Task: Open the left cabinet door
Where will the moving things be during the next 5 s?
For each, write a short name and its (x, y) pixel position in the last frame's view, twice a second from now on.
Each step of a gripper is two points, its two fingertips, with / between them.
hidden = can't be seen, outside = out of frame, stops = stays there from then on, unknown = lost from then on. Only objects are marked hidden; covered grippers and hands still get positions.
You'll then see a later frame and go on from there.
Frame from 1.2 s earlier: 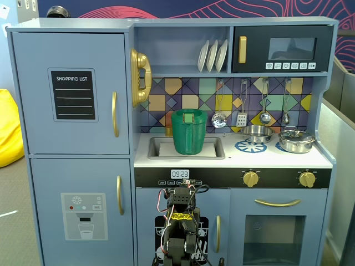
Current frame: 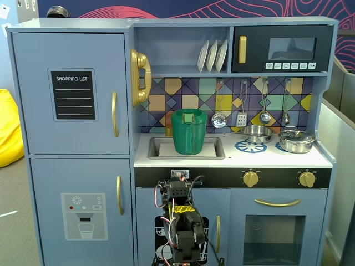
blue cabinet door with shopping list: (73, 94) (73, 94) (73, 94) (73, 94) (72, 95) (69, 97) (69, 98) (68, 98) (67, 99) (38, 109) (35, 110)
gripper: (182, 227)/(182, 226) (160, 171)/(159, 171) (138, 131)/(134, 133) (123, 120)/(117, 122) (117, 117)/(111, 119) (101, 122)/(96, 125) (117, 119)/(112, 122) (135, 118)/(131, 119) (121, 126)/(118, 128) (80, 140)/(77, 143) (137, 133)/(133, 134)

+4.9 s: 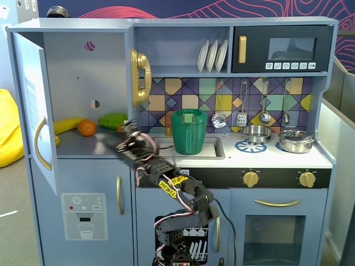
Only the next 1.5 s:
gripper: (118, 130)/(114, 131) (185, 190)/(182, 190) (190, 234)/(186, 233) (189, 234)/(189, 234)

